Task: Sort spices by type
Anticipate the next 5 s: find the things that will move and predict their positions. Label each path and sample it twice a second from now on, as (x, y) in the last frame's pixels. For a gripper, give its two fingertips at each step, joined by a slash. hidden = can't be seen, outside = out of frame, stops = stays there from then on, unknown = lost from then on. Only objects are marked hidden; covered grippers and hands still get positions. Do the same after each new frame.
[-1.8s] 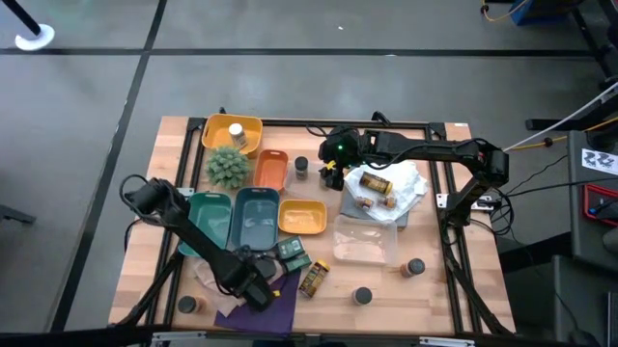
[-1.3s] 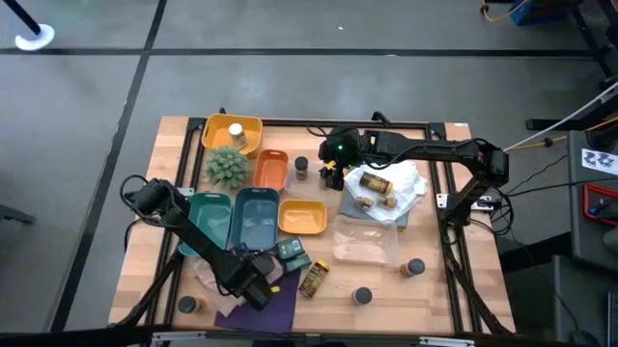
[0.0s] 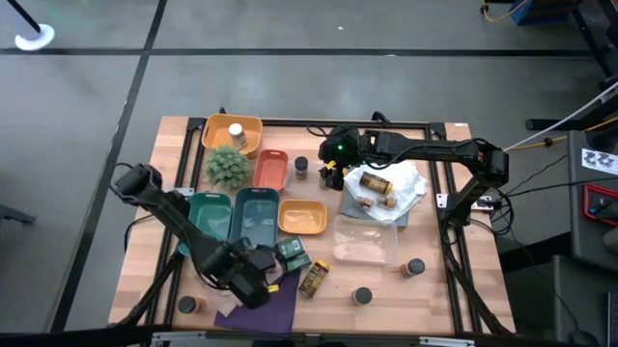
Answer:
brown spice packet: (246, 248) (261, 204) (263, 172) (255, 162) (262, 156) (273, 151) (282, 150) (283, 155) (282, 156) (281, 159) (278, 164)
robot's left gripper: (266, 274)/(266, 274) (269, 221)/(269, 221) (268, 178)/(268, 178) (256, 168)/(256, 168) (262, 163)/(262, 163) (277, 150)/(277, 150) (285, 154)/(285, 154) (285, 157)/(285, 157) (284, 155)/(286, 158) (284, 156)/(287, 161) (280, 160)/(283, 165)

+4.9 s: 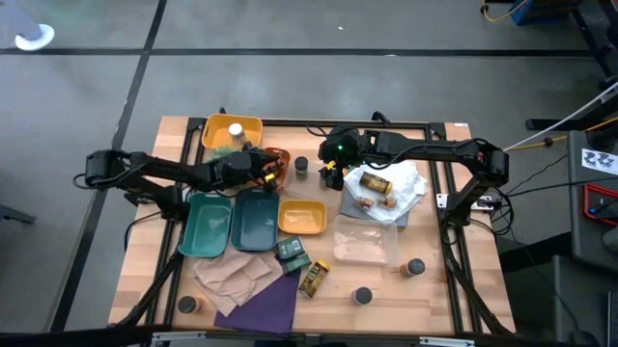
green spice packet: (297, 261) (297, 261) (297, 261) (297, 261) (297, 261) (297, 261) (297, 261) (297, 262) (294, 261) (292, 256) (292, 237)
robot's left gripper: (281, 159)/(284, 164) (275, 164)/(278, 170) (271, 177)/(272, 183) (271, 185)/(272, 192) (271, 193)/(271, 199) stops
robot's right gripper: (320, 171)/(323, 155) (319, 172)/(322, 156) (317, 197)/(315, 180) (318, 237)/(313, 218) (312, 261)/(305, 243) (305, 267)/(300, 249) (304, 269)/(300, 251) (304, 269)/(300, 252) (303, 269)/(300, 255) (303, 260)/(302, 251) (301, 242)/(300, 233)

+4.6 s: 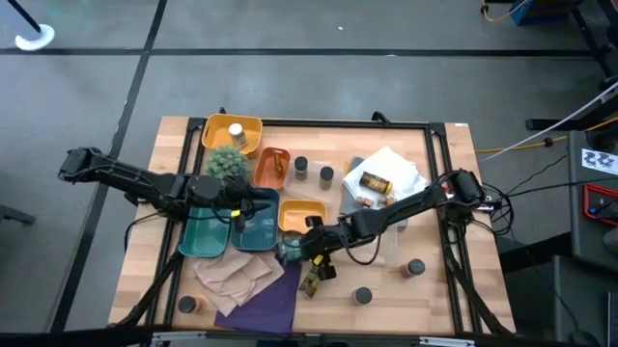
green spice packet: (292, 254) (293, 233) (289, 204) (288, 202) (288, 196) (286, 197) (285, 198) (281, 198) (268, 198) (251, 200) (225, 204)
robot's left gripper: (271, 199)/(271, 205) (274, 195)/(273, 202) (274, 192)/(273, 206) (273, 189)/(274, 205) (274, 190)/(274, 206) (274, 190)/(274, 206) (274, 190)/(275, 205) (274, 195)/(274, 203) (270, 193)/(270, 201) (240, 192)/(241, 199) (214, 199)/(216, 204)
robot's right gripper: (303, 258)/(301, 249) (300, 236)/(299, 226) (296, 210)/(296, 201) (293, 206)/(293, 197) (294, 202)/(294, 193) (293, 203)/(294, 194) (287, 204)/(288, 194) (287, 204)/(288, 194) (287, 206)/(288, 192) (291, 210)/(292, 192) (292, 210)/(293, 193)

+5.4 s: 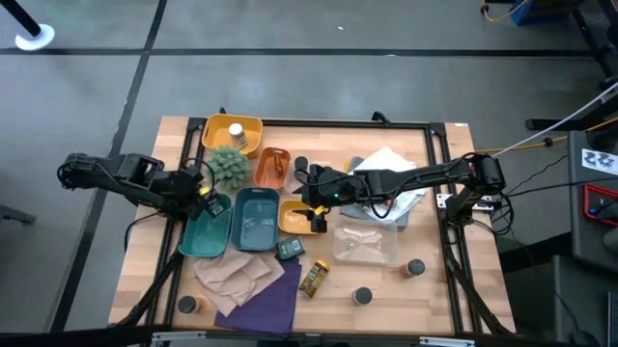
robot's left gripper: (205, 201)/(209, 205) (208, 204)/(212, 208) (212, 205)/(217, 209) (212, 208)/(220, 212) (210, 212)/(219, 216) (208, 218)/(216, 224) (206, 220)/(213, 226) (237, 201)/(240, 207) (261, 201)/(262, 210) (283, 221)/(282, 232) (287, 249)/(285, 260)
robot's right gripper: (293, 210)/(294, 193) (294, 211)/(294, 193) (294, 211)/(294, 193) (294, 211)/(294, 193) (294, 211)/(294, 193) (294, 211)/(294, 193) (297, 225)/(295, 208) (303, 238)/(301, 220) (310, 250)/(308, 233) (311, 258)/(311, 252) (302, 254)/(302, 253)

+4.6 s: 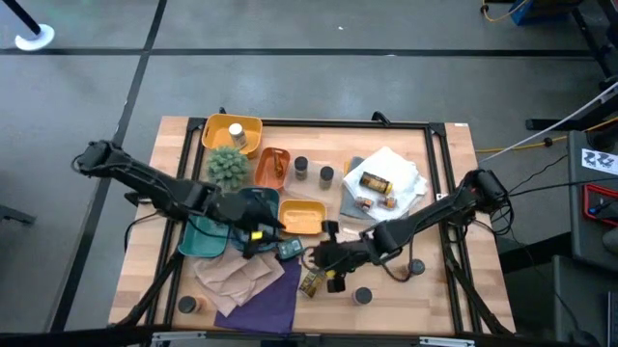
robot's left gripper: (286, 229)/(284, 240) (287, 250)/(285, 261) (287, 249)/(285, 260) (287, 247)/(285, 259) (287, 248)/(285, 260) (287, 248)/(285, 260) (287, 248)/(285, 260) (286, 250)/(284, 262) stops
robot's right gripper: (309, 261)/(309, 258) (301, 251)/(301, 250) (300, 244)/(300, 244) (300, 244)/(300, 244) (301, 241)/(301, 241) (299, 242)/(299, 242) (301, 242)/(301, 242) (309, 242)/(309, 242) (309, 243)/(309, 243) (305, 241)/(305, 241) (309, 231)/(309, 231)

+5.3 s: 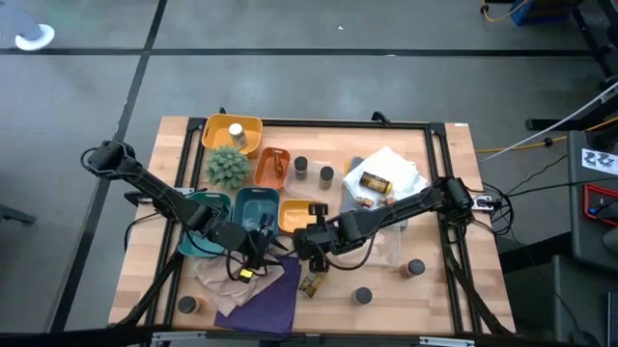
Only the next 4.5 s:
robot's left gripper: (288, 252)/(283, 264) (294, 246)/(289, 257) (302, 240)/(296, 250) (307, 239)/(301, 247) (310, 240)/(304, 249) (304, 241)/(296, 252) (306, 240)/(297, 250) (306, 239)/(296, 248) stops
robot's right gripper: (305, 236)/(305, 235) (313, 245)/(315, 234) (319, 263)/(322, 248) (332, 256)/(338, 242) (342, 242)/(348, 227) stops

